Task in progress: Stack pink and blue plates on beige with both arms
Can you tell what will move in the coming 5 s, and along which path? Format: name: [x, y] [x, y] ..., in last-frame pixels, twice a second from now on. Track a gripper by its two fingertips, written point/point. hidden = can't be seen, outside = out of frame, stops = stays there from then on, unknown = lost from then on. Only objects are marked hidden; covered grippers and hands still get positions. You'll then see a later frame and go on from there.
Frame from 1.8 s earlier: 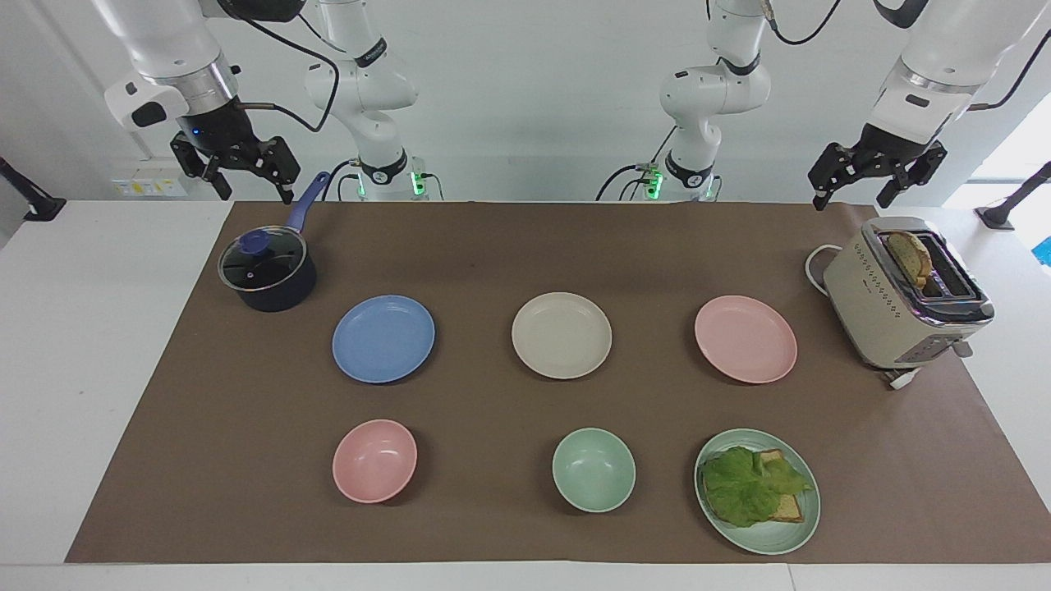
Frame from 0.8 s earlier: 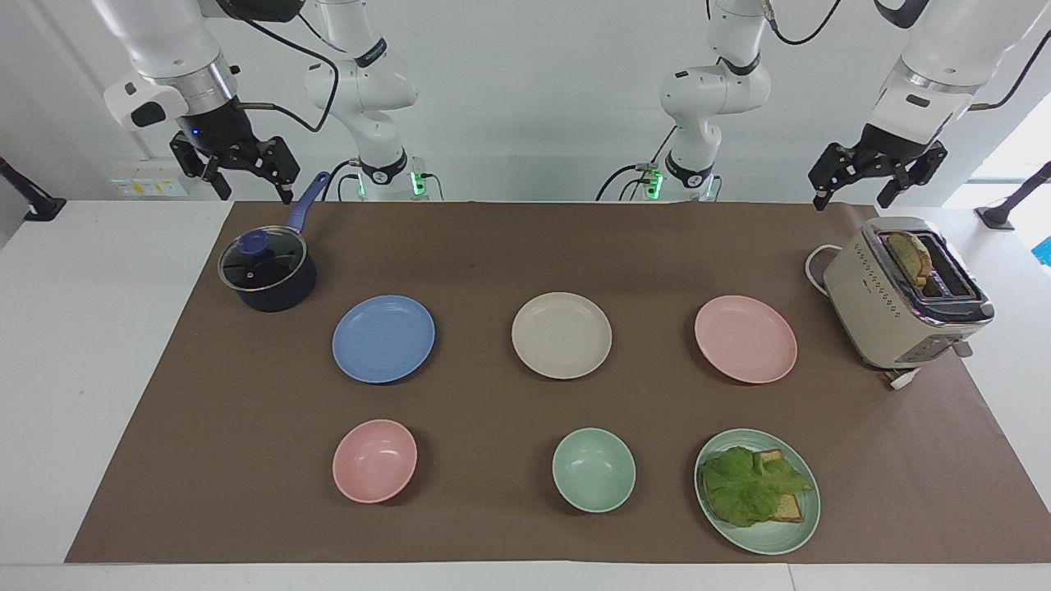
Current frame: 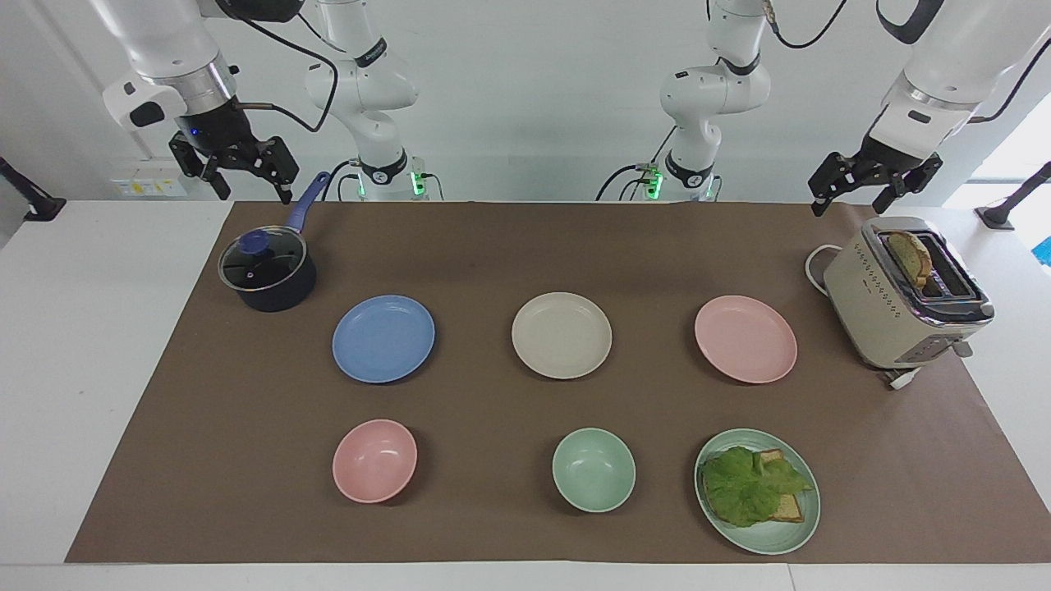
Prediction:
pink plate: [746, 338] [746, 338] [746, 338] [746, 338] [746, 338] [746, 338] [742, 338] [742, 335] [734, 324] [694, 306] [623, 305]
robot's left gripper: [819, 211]/[877, 208] [810, 246]/[863, 242] [798, 283]/[846, 280] [779, 320]/[823, 317] [770, 331]/[811, 327] [768, 336]/[806, 332] [777, 337]/[789, 336] [784, 330]/[788, 329] [788, 315]/[790, 315] [744, 298]/[746, 299] [673, 299]/[675, 299]
robot's right gripper: [228, 196]/[286, 200] [228, 196]/[286, 200] [228, 196]/[286, 200] [228, 196]/[286, 200] [228, 196]/[286, 200] [228, 196]/[286, 200] [228, 196]/[286, 200] [228, 196]/[285, 200] [227, 196]/[285, 200] [227, 198]/[284, 202] [250, 242]/[303, 246]

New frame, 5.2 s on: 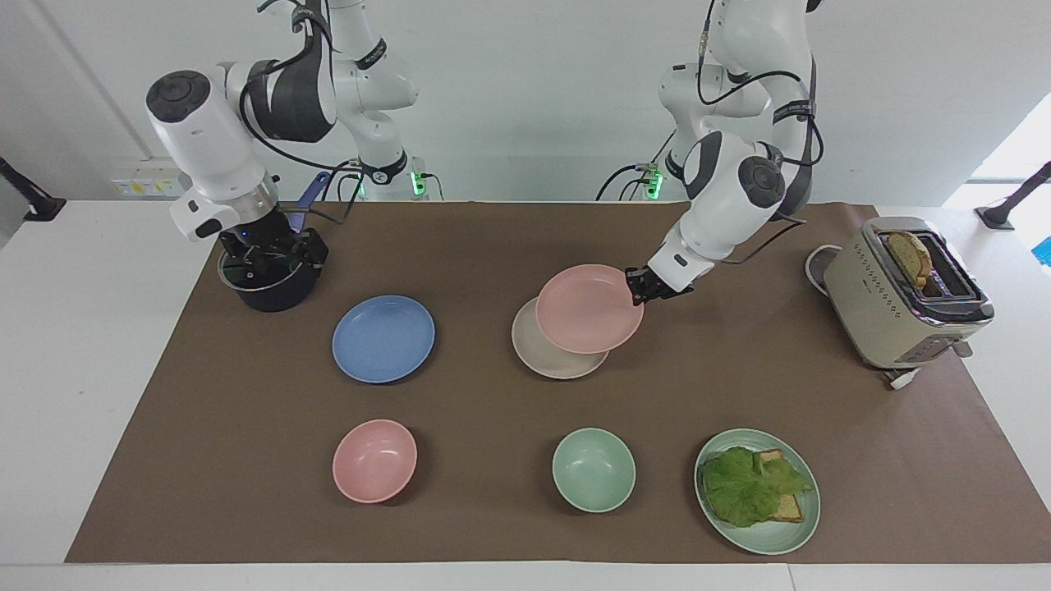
pink plate: [590, 309] [563, 318] [562, 325] stops
blue plate: [383, 338] [383, 338] [383, 338] [382, 338] [377, 340] [374, 334] [400, 315] [462, 298] [526, 302] [552, 316] [559, 321]
robot's left gripper: [636, 304]/[638, 304] [608, 313]/[611, 313] [605, 317]/[608, 317] [594, 317]/[621, 318] [639, 328]/[682, 328] [727, 331]/[774, 330] [777, 298]/[830, 298] [803, 265]/[859, 263] [812, 250]/[868, 248] stops
robot's right gripper: [265, 270]/[316, 273] [287, 315]/[334, 316] [307, 339]/[350, 339] [317, 342]/[348, 342] [330, 343]/[336, 343] [320, 340]/[322, 340] [337, 311]/[340, 311] [409, 297]/[412, 297] [478, 303]/[481, 303] [500, 320]/[502, 320] [510, 323]/[512, 322]

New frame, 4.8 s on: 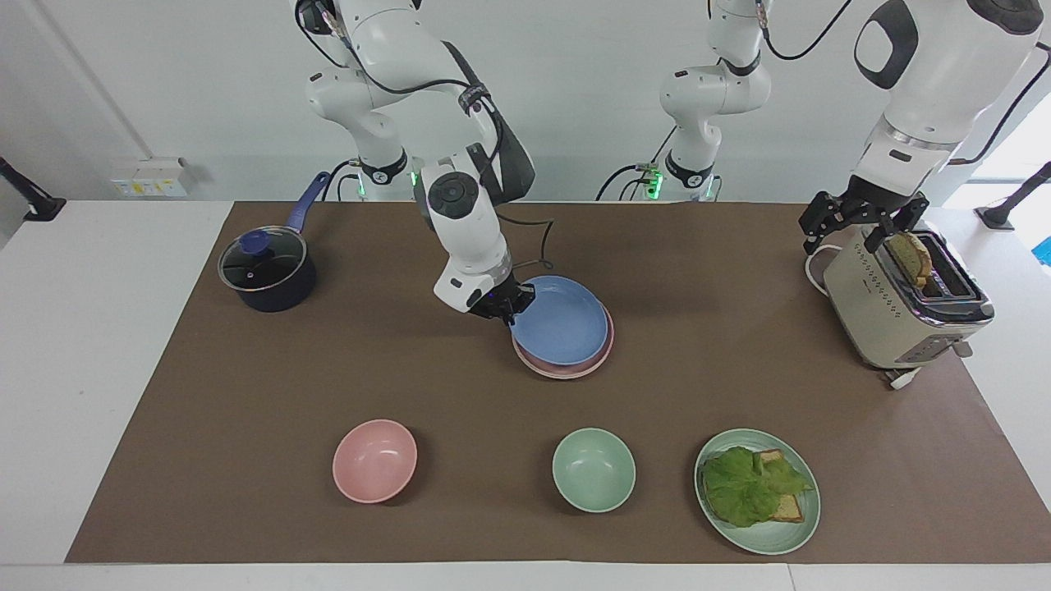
robot's right gripper: [508, 322]/[510, 322] [510, 325]/[512, 324] [509, 330]/[511, 329] [509, 330]/[511, 329] [500, 330]/[521, 326] [471, 335]/[516, 327] [402, 331]/[453, 326] [329, 276]/[387, 278] [273, 230]/[331, 236] [235, 206]/[293, 214] [232, 198]/[291, 201]

